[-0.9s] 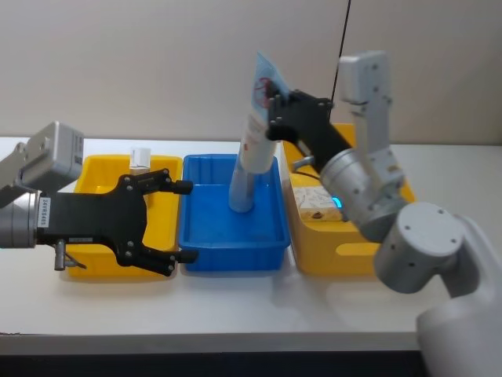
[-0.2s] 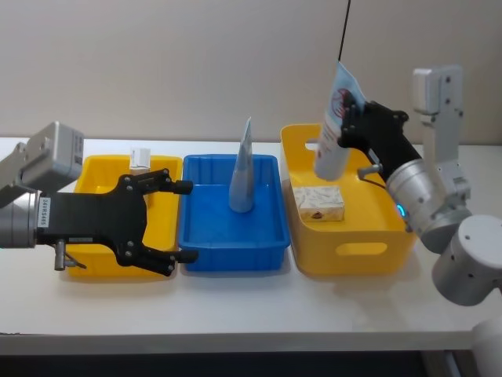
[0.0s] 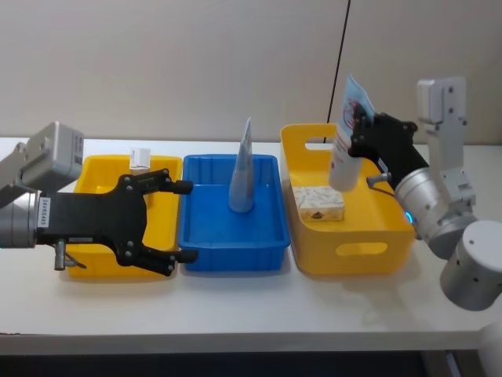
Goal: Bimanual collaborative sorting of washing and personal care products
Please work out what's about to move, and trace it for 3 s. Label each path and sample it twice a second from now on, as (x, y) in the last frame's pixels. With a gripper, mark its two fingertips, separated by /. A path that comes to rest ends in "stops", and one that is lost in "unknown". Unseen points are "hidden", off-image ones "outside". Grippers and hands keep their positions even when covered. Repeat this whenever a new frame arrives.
light blue and white tube: (351, 135) (356, 157) (360, 178) (367, 196) (374, 212) (375, 216) (375, 216)
robot's right gripper: (360, 106)/(362, 106) (368, 136)/(369, 136) (366, 157)/(368, 157) (357, 162)/(369, 158) (342, 138)/(378, 128) (335, 79)/(387, 68) (336, 44)/(391, 34)

